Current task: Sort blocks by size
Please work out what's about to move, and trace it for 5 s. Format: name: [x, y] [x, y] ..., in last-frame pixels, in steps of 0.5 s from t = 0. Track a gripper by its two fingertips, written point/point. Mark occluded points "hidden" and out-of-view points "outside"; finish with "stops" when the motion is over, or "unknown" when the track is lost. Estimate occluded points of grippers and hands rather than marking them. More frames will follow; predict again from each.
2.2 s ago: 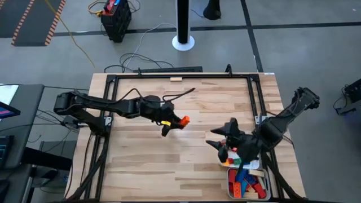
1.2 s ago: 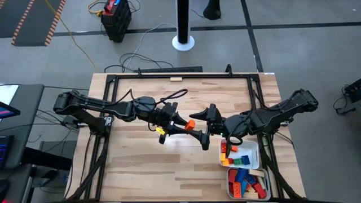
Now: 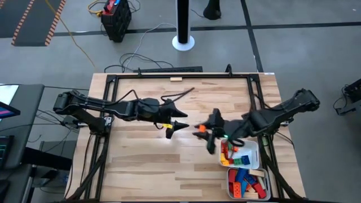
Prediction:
orange toy brick: [202, 129] [225, 157] [244, 177] [252, 182] stops
plain wooden block: [176, 79] [176, 79] [176, 79] [176, 79] [176, 79] [176, 79] [176, 79] [176, 79] [176, 89] [176, 93] [176, 93]
robot's left gripper: [188, 117]/[189, 126] [181, 104]/[185, 112] [180, 99]/[185, 106] [180, 103]/[184, 111] [175, 96]/[179, 103] [167, 86]/[171, 92] [174, 76]/[178, 81] [173, 77]/[178, 82] [173, 90]/[177, 93] [178, 89]/[178, 97] [175, 85]/[176, 92]
robot's right gripper: [191, 130]/[193, 124] [221, 162]/[223, 156] [242, 182]/[246, 177] [246, 184]/[255, 175] [230, 160]/[238, 153] [196, 122]/[204, 118] [184, 115]/[192, 113] [184, 119]/[192, 117] [185, 120]/[193, 116] [185, 121]/[193, 117] [186, 125]/[194, 121]

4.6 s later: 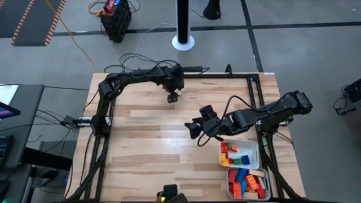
plain wooden block: [176, 93] [176, 93] [176, 94] [177, 95] [193, 105] [206, 118] [212, 124] [214, 121] [215, 120] hidden hidden
robot's left gripper: [176, 89]/[177, 97] [174, 87]/[175, 94] [173, 93]/[173, 98] [173, 98]/[174, 101] [188, 104]/[188, 107] [203, 121]/[204, 124] [209, 127]/[209, 130] [212, 124]/[212, 128] [211, 122]/[212, 126] [198, 117]/[201, 126] [190, 112]/[194, 121]
robot's right gripper: [185, 123]/[193, 118] [186, 125]/[194, 121] [186, 125]/[193, 121] [199, 129]/[207, 123] [211, 126]/[217, 119] [212, 128]/[217, 119] [210, 128]/[213, 118] [205, 122]/[208, 114] [203, 119]/[205, 115] [215, 134]/[216, 130] [244, 172]/[246, 168]

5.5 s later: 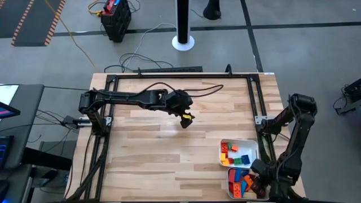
robot's left gripper: [190, 109]/[194, 117] [190, 111]/[194, 119] [187, 119]/[189, 130] [158, 114]/[162, 123] [147, 114]/[149, 121] [148, 114]/[148, 118] [147, 109]/[147, 112] [143, 103]/[145, 106] [143, 103]/[145, 106] [141, 107]/[143, 109] [140, 108]/[142, 111]
robot's right gripper: [255, 184]/[258, 180] [254, 184]/[259, 178] [240, 155]/[243, 149] [242, 130]/[242, 127] [238, 118]/[239, 117] [229, 107]/[231, 106] [223, 105]/[225, 104] [234, 101]/[235, 98] [231, 107]/[232, 104] [230, 108]/[231, 106] [230, 113]/[232, 110]

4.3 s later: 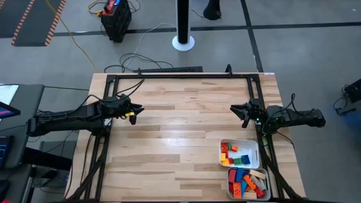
robot's left gripper: [142, 106]/[144, 108] [140, 108]/[142, 111] [140, 108]/[142, 111] [140, 108]/[142, 111] [140, 109]/[142, 111] [140, 111]/[141, 114] stops

